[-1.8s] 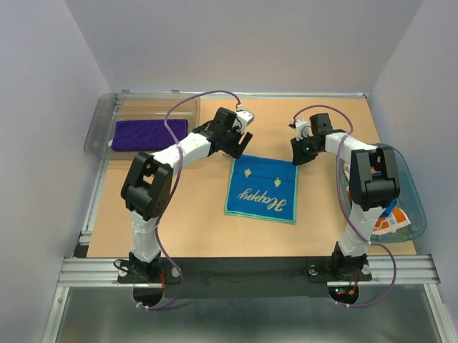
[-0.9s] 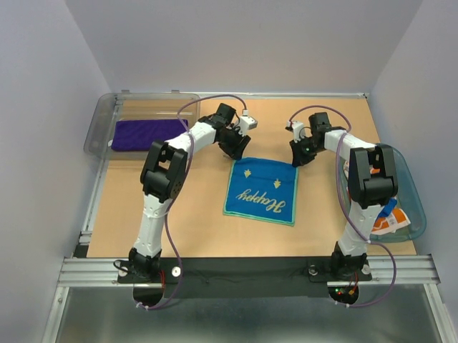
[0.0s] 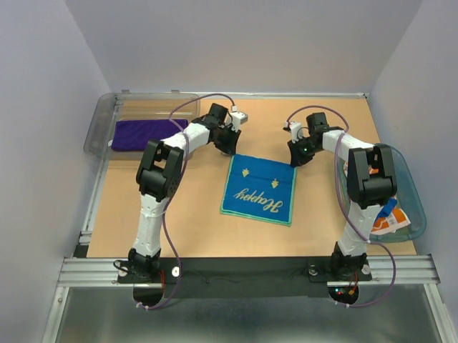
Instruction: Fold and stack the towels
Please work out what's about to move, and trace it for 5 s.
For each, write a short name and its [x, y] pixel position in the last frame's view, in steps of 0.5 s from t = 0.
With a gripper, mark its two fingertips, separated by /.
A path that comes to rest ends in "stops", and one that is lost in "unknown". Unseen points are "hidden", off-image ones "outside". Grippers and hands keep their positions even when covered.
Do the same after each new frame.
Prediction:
blue and teal Happy towel: [259, 189] [259, 189] [259, 189] [259, 189] [259, 189] [258, 189] [260, 184] [262, 179] [260, 176] [260, 180] [259, 185]
robot's left gripper: [233, 151]/[235, 153] [228, 142]/[237, 148] [232, 148]/[240, 155] [233, 152]/[239, 157] [233, 153]/[238, 156] [236, 155]/[239, 157] [237, 155]/[237, 155] [233, 149]/[233, 149] [231, 144]/[231, 144] [228, 151]/[228, 151] [225, 172]/[225, 172]
robot's right gripper: [293, 166]/[293, 166] [293, 166]/[293, 166] [292, 166]/[292, 166] [292, 166]/[292, 166] [293, 166]/[293, 166] [293, 166]/[293, 166] [293, 165]/[293, 165] [292, 150]/[292, 150] [294, 145]/[294, 145] [293, 152]/[293, 152] [291, 169]/[291, 169]

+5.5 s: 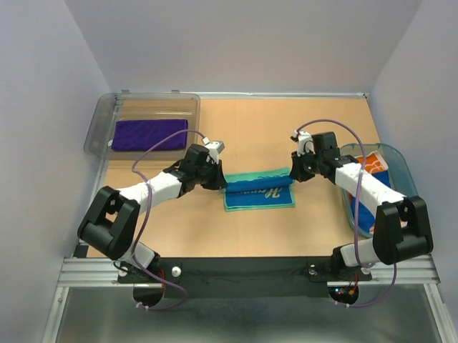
blue and teal Happy towel: [259, 190] [259, 190] [258, 193] [259, 194] [261, 194] [261, 195] [260, 198] stops
robot's left gripper: [226, 184]/[226, 184] [226, 182]/[226, 182] [226, 195]/[226, 195] [224, 202]/[230, 202] [221, 193]/[234, 195] [238, 203]/[244, 204] [234, 212]/[239, 212] [234, 213]/[238, 214] [232, 214]/[237, 214] [236, 191]/[246, 191] [229, 189]/[234, 186]
robot's right gripper: [291, 175]/[291, 175] [292, 176]/[292, 176] [290, 181]/[290, 181] [290, 190]/[290, 190] [287, 186]/[291, 187] [286, 193]/[290, 194] [290, 205]/[293, 206] [278, 169]/[282, 171] [280, 182]/[285, 185] [280, 161]/[284, 163] [277, 177]/[281, 179]

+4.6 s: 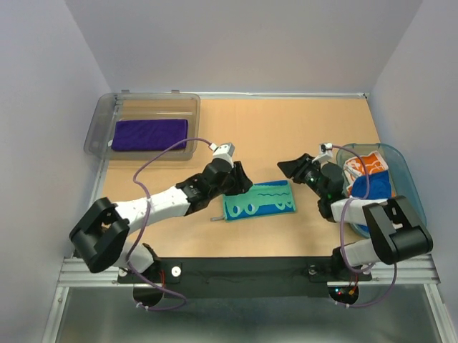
blue and teal Happy towel: [258, 201] [258, 201] [258, 201] [258, 201] [258, 201] [257, 200] [256, 198] [253, 198] [245, 184] [233, 161] [206, 136]
robot's left gripper: [243, 183]/[252, 183] [228, 189]/[233, 187] [209, 170]/[224, 163] [163, 163]/[185, 156] [159, 171]/[181, 165] [168, 172]/[189, 167] [200, 199]/[216, 191] [214, 203]/[226, 192] [222, 199]/[225, 195] [221, 166]/[221, 166] [191, 117]/[191, 117]
robot's right gripper: [278, 162]/[282, 164] [278, 176]/[282, 179] [277, 160]/[287, 161] [226, 205]/[237, 195] [221, 221]/[229, 211] [228, 213]/[228, 213] [225, 205]/[225, 205] [222, 205]/[222, 205] [219, 203]/[219, 203] [221, 199]/[241, 187] [242, 200]/[262, 189]

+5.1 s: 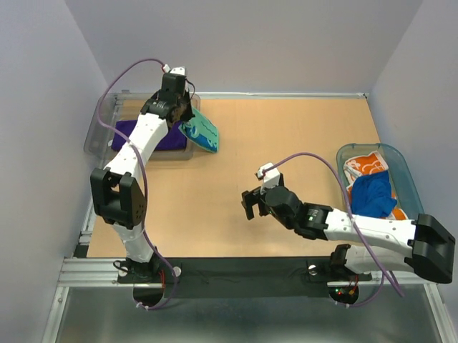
blue and teal Happy towel: [199, 130] [186, 123] [174, 121] [165, 127] [156, 133] [150, 132] [142, 134] stops
plain blue towel: [373, 199] [373, 199] [373, 199] [373, 199] [373, 199] [373, 199] [373, 199] [373, 199] [373, 200] [372, 200] [375, 187]
robot's left gripper: [188, 114]/[188, 114] [158, 105]/[158, 105] [152, 102]/[152, 102] [140, 108]/[140, 108] [133, 128]/[133, 128] [125, 128]/[125, 128] [105, 135]/[121, 134] [106, 115]/[130, 109] [162, 143]/[186, 144] [179, 159]/[202, 163] [185, 162]/[206, 166]
robot's right gripper: [242, 200]/[263, 189] [239, 204]/[259, 190] [239, 204]/[258, 190] [239, 205]/[258, 191] [240, 207]/[258, 192] [240, 207]/[258, 193] [240, 207]/[259, 192] [271, 165]/[295, 160] [373, 154]/[393, 169] [373, 194]/[378, 201] [391, 176]/[391, 177]

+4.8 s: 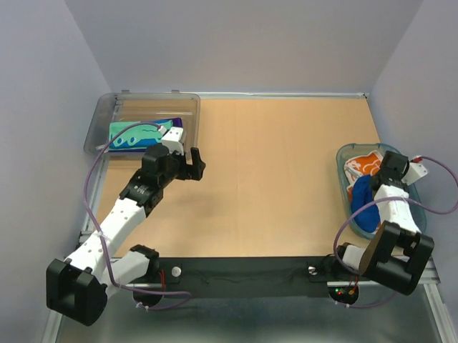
plain blue towel: [371, 201] [379, 166] [305, 119] [277, 155] [248, 190] [248, 190] [248, 190] [248, 191] stops
robot's left gripper: [182, 160]/[204, 164] [185, 163]/[206, 167] [184, 163]/[205, 166] [183, 162]/[204, 165] [205, 179]/[224, 180] [217, 188]/[233, 189] [226, 193]/[235, 193] [232, 188]/[232, 188] [227, 191]/[227, 191] [219, 195]/[219, 195] [219, 195]/[219, 195]
robot's right gripper: [383, 190]/[383, 191] [391, 150]/[392, 151] [307, 106]/[308, 106] [253, 194]/[268, 188] [244, 187]/[258, 179] [245, 195]/[259, 187] [245, 193]/[260, 185] [240, 198]/[253, 189] [252, 192]/[254, 191] [272, 185]/[277, 184] [276, 178]/[286, 178]

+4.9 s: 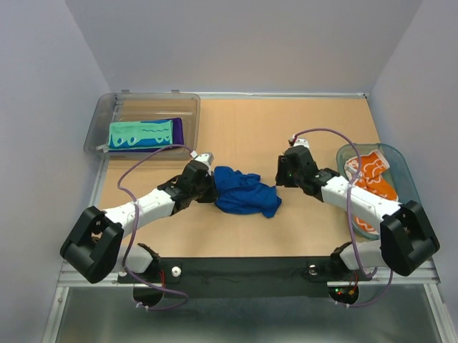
plain blue towel: [245, 192] [244, 193] [243, 193] [241, 191] [240, 191] [239, 192] [239, 192] [239, 192] [241, 165] [242, 109] [244, 129]
robot's left gripper: [219, 195]/[219, 195] [218, 195]/[218, 195] [216, 196]/[216, 196] [210, 189]/[210, 189] [212, 190]/[214, 190] [214, 188]/[224, 189] [211, 193]/[220, 194] [213, 192]/[213, 192] [209, 127]/[209, 127] [195, 53]/[195, 53] [167, 76]/[167, 76]
robot's right gripper: [276, 178]/[286, 178] [268, 186]/[276, 187] [264, 190]/[264, 190] [276, 158]/[276, 158] [278, 186]/[278, 186] [272, 188]/[272, 188] [272, 188]/[272, 188] [272, 188]/[272, 188] [283, 134]/[283, 134] [312, 61]/[312, 61] [343, 72]/[343, 72]

